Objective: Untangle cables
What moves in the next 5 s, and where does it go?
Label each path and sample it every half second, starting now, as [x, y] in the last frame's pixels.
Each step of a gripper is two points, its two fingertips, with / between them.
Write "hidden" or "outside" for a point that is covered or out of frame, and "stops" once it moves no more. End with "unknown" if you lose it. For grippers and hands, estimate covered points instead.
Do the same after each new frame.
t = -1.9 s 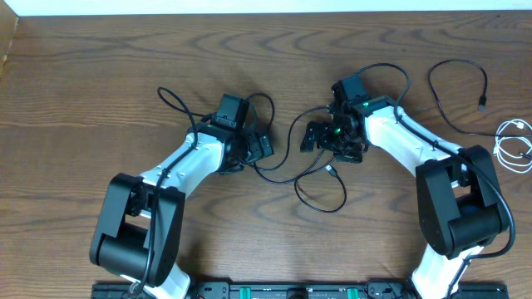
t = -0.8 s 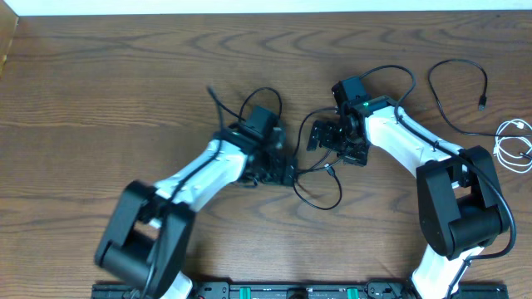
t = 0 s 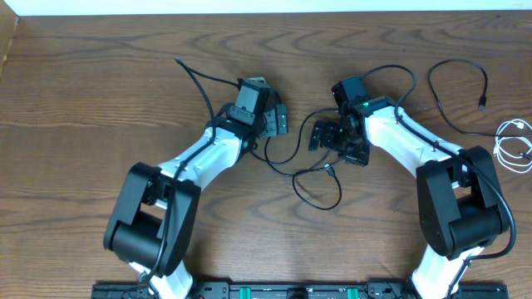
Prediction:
long black cable: [315, 150] [315, 150] [321, 158] [317, 159] [313, 160] [307, 160] [304, 160] stops
robot's left gripper: [247, 116]/[282, 115] [262, 127]/[294, 121] [288, 149]/[315, 134] [286, 145]/[308, 124] [237, 129]/[259, 104] [212, 153]/[241, 133] [209, 173]/[243, 160] [219, 187]/[254, 177] [205, 188]/[241, 177] [170, 168]/[206, 151] [177, 163]/[210, 149]
robot's right gripper: [311, 146]/[345, 159] [312, 148]/[346, 160] [314, 150]/[348, 163] [309, 153]/[343, 164] [304, 147]/[339, 157] [293, 146]/[328, 153] [297, 157]/[334, 162] [300, 139]/[337, 146] [293, 142]/[330, 149] [301, 148]/[339, 156] [293, 149]/[329, 157]

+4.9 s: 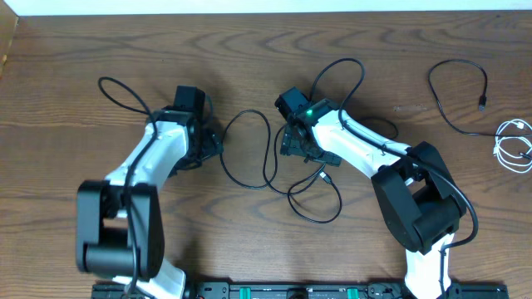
long black cable: [302, 161] [299, 160] [293, 159] [296, 159] [297, 161] [291, 163] [284, 166] [283, 166] [285, 165] [290, 160] [296, 154]
robot's left gripper: [175, 165]/[209, 149] [186, 161]/[218, 147] [192, 164]/[226, 153] [203, 169]/[238, 161] [204, 171]/[239, 162] [204, 171]/[239, 162] [204, 171]/[239, 162] [204, 171]/[239, 162] [204, 171]/[239, 162] [204, 171]/[239, 162] [205, 180]/[240, 170]
robot's right gripper: [293, 149]/[329, 157] [284, 144]/[320, 154] [268, 141]/[303, 149] [267, 147]/[303, 153] [270, 155]/[306, 157] [267, 155]/[302, 152] [255, 172]/[288, 159] [263, 175]/[291, 161] [274, 173]/[293, 164] [286, 169]/[286, 169] [302, 157]/[302, 157]

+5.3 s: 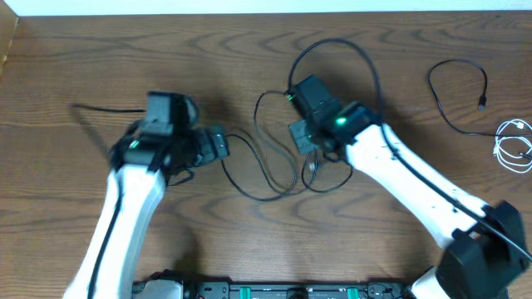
long black cable: [299, 151] [341, 124] [377, 116] [406, 137] [414, 139] stops
robot's left gripper: [187, 153]/[225, 140] [160, 158]/[201, 144] stops
robot's right gripper: [309, 127]/[309, 127] [343, 88]/[343, 88] [422, 89]/[422, 89] [449, 99]/[475, 107] [440, 101]/[487, 116] stops

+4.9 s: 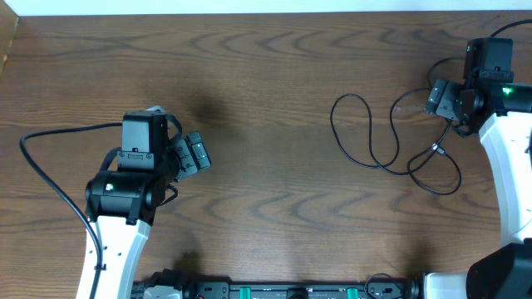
robot's right gripper: [439, 101]/[486, 116] [439, 101]/[486, 116] [439, 101]/[486, 116] [439, 101]/[486, 116] [439, 101]/[486, 116] [439, 101]/[486, 116] [439, 101]/[486, 116] [439, 101]/[486, 116] [449, 93]/[499, 110] [443, 89]/[500, 104] [441, 113]/[498, 128]

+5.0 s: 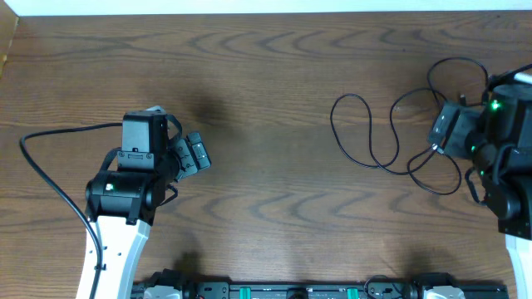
robot's right gripper: [441, 113]/[498, 128] [418, 140]/[467, 153] [419, 158]/[466, 171] [426, 160]/[473, 174] [438, 158]/[485, 171] [451, 153]/[499, 165] [461, 152]/[510, 162] [429, 153]/[473, 165] [418, 160]/[461, 172] [417, 161]/[462, 172] [411, 163]/[460, 169]

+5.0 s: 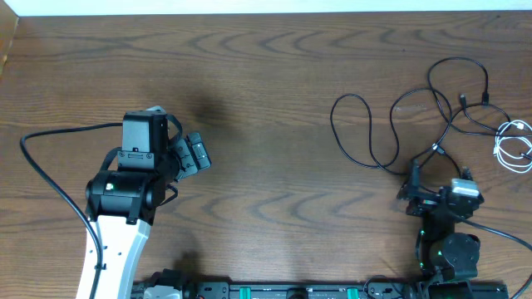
robot's left gripper: [158, 158]/[200, 144] [158, 158]/[200, 144] [158, 158]/[200, 144] [158, 158]/[200, 144] [158, 158]/[200, 144] [146, 160]/[190, 145] [127, 193]/[175, 180] [133, 222]/[178, 212] [123, 193]/[169, 188] [135, 157]/[189, 170] [150, 153]/[200, 165]
robot's right gripper: [411, 163]/[460, 169] [398, 167]/[447, 165] stops

